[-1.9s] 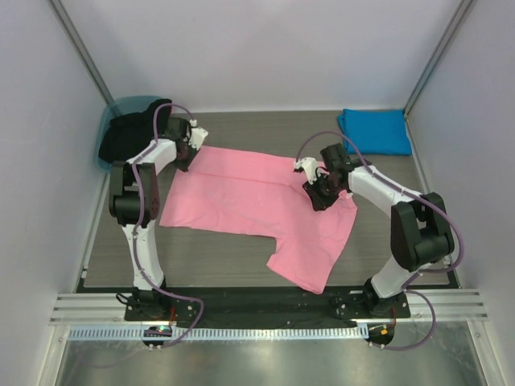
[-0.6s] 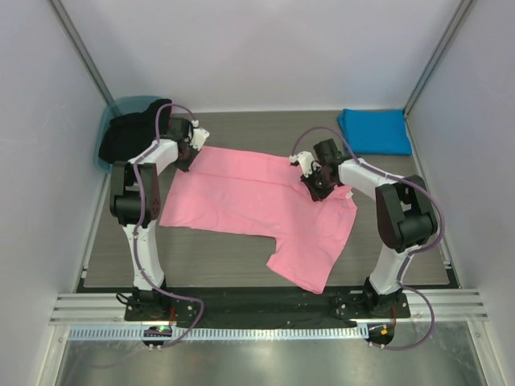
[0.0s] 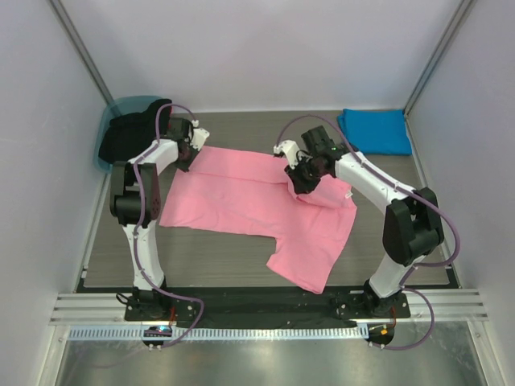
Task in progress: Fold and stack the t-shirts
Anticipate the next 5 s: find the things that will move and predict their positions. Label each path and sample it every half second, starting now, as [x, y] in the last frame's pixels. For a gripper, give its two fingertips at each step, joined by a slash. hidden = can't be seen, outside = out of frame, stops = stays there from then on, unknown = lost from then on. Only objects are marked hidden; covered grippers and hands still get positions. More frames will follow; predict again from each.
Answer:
robot's right gripper: [297, 192]/[297, 191] [305, 169]/[309, 165] [319, 223]/[321, 220] [324, 212]/[326, 209] [323, 202]/[327, 198] [324, 207]/[330, 200] [324, 199]/[324, 199] [321, 196]/[321, 196] [321, 211]/[325, 205] [304, 210]/[307, 205] [292, 212]/[295, 206]

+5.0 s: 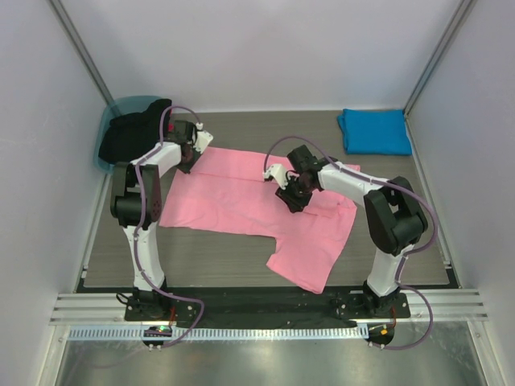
robot's right gripper: [292, 211]/[295, 206] [292, 207]/[293, 206] [288, 202]/[288, 202] [281, 190]/[284, 185] [317, 197]/[322, 191] [323, 229]/[328, 223] [323, 229]/[329, 223] [325, 218]/[332, 212] [326, 212]/[332, 208] [328, 211]/[332, 208] [331, 207]/[331, 207]

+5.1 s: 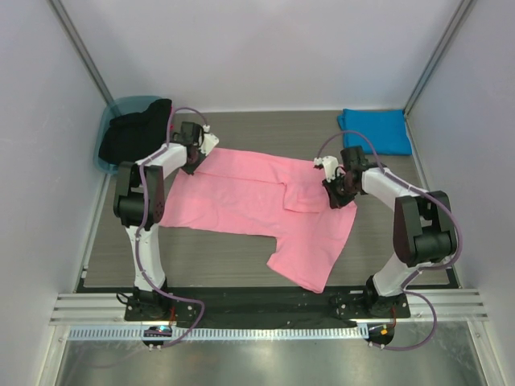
robot's right gripper: [332, 207]/[332, 207] [329, 208]/[334, 204] [330, 212]/[335, 209] [331, 208]/[336, 205] [333, 206]/[333, 206] [334, 202]/[335, 202] [333, 205]/[334, 204] [329, 206]/[329, 206] [331, 199]/[331, 199] [324, 212]/[325, 212] [327, 181]/[331, 178]

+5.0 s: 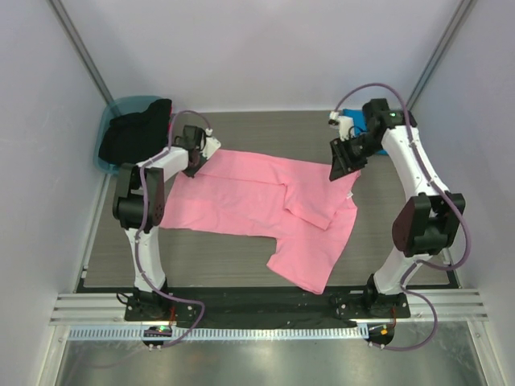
robot's left gripper: [187, 172]/[188, 173] [184, 172]/[185, 174] [180, 172]/[182, 173] [180, 172]/[182, 173] [181, 171]/[182, 173] [181, 171]/[182, 172] [181, 171]/[182, 173] [181, 171]/[183, 172] [181, 171]/[182, 172] [181, 172]/[182, 173] [176, 173]/[178, 174]
robot's right gripper: [330, 180]/[335, 177] [293, 195]/[296, 191] [282, 207]/[285, 200] [282, 211]/[285, 203] [283, 206]/[283, 204] [279, 205]/[280, 201] [291, 172]/[296, 168] [342, 161]/[348, 159] [348, 166]/[354, 164] [349, 171]/[349, 170] [343, 151]/[343, 151]

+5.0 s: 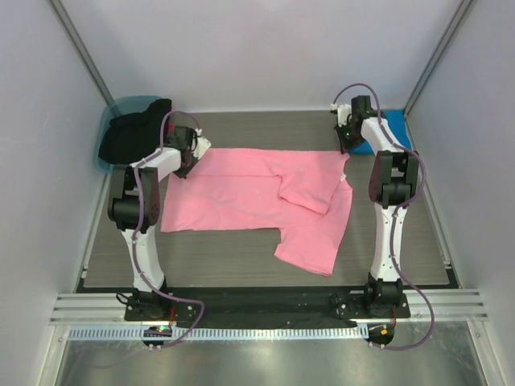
robot's left gripper: [177, 173]/[178, 174] [175, 167]/[177, 169] [180, 129]/[189, 136] [169, 182]/[181, 189] [162, 182]/[175, 188] [156, 182]/[170, 187] [152, 200]/[163, 202] [160, 224]/[169, 223] [161, 228]/[168, 228] [163, 231]/[168, 231] [167, 231]/[167, 231]
robot's right gripper: [343, 152]/[344, 152] [336, 145]/[342, 142] [341, 129]/[351, 121] [343, 250]/[344, 238] [338, 269]/[336, 257] [332, 271]/[330, 261] [331, 261]/[331, 261] [332, 261]/[332, 260] stops

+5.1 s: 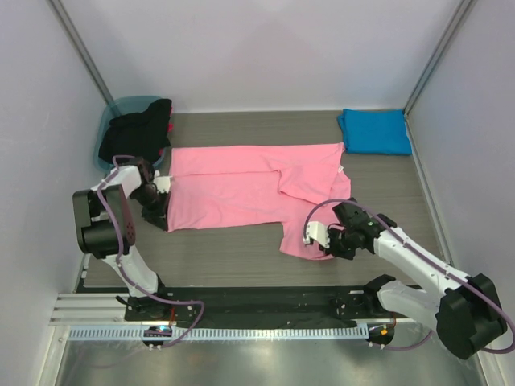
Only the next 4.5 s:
pink t-shirt: [265, 193] [261, 185] [258, 178] [258, 174] stops
robot's left gripper: [167, 229]/[167, 229] [163, 202]/[163, 202] [164, 185]/[164, 185] [166, 180]/[166, 180] [167, 178]/[167, 178] [165, 175]/[168, 175] [173, 167]/[179, 168] [179, 186]/[183, 186] [178, 190]/[183, 190] [178, 191]/[183, 191]
robot's right gripper: [333, 254]/[333, 254] [332, 212]/[332, 212] [336, 166]/[336, 166] [329, 140]/[329, 140] [327, 135]/[327, 135] [324, 131]/[326, 129] [319, 145]/[325, 140] [307, 169]/[313, 164] [304, 165]/[309, 161] [300, 162]/[300, 162]

